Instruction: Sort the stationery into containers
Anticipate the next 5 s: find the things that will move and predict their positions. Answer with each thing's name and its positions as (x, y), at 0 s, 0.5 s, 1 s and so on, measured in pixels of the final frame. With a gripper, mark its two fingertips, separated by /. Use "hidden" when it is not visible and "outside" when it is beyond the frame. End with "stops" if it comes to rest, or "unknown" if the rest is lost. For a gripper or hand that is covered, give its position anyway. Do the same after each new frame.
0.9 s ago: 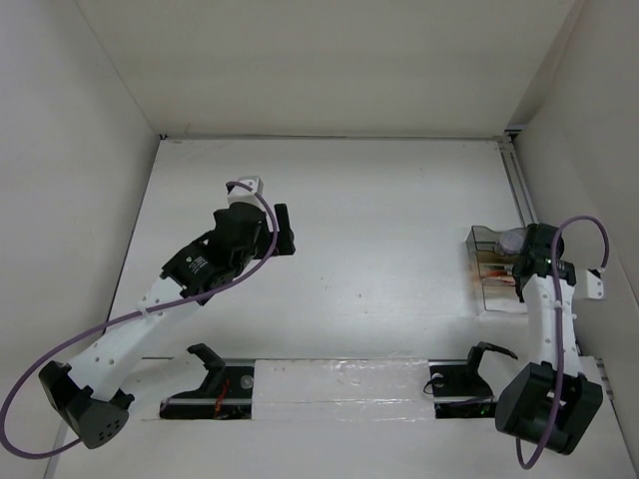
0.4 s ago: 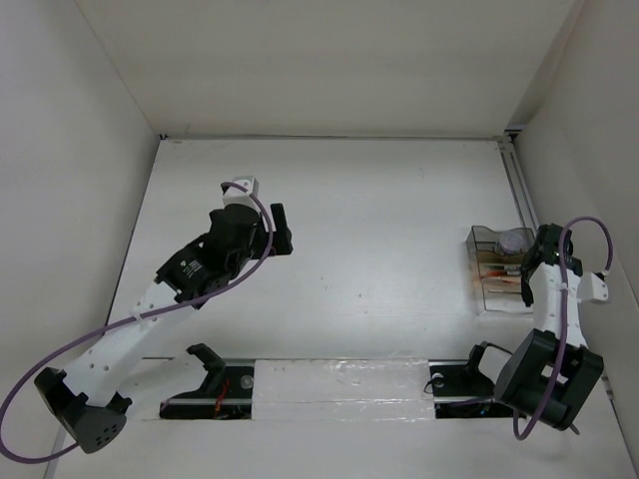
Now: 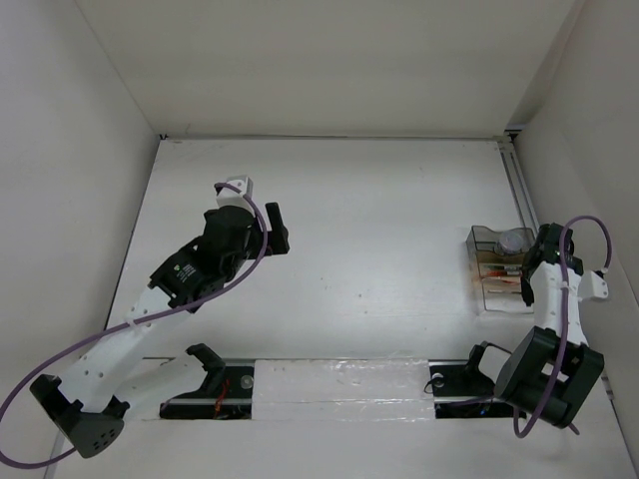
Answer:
robot's left gripper: (246, 233)/(285, 230) (244, 233)/(284, 230) (243, 233)/(283, 230) (243, 233)/(283, 230) (244, 233)/(284, 230) (244, 233)/(283, 230) (244, 233)/(283, 230) (244, 233)/(283, 230) (236, 232)/(276, 226) (213, 236)/(253, 222) (166, 250)/(200, 228)
robot's right gripper: (534, 298)/(534, 301) (533, 293)/(533, 297) (529, 294)/(529, 297) (530, 294)/(530, 297) (531, 298)/(531, 302) (532, 300)/(531, 303) (531, 298)/(530, 308) (533, 291)/(532, 304) (536, 225)/(544, 263) (480, 224)/(513, 237) (497, 258)/(534, 262)

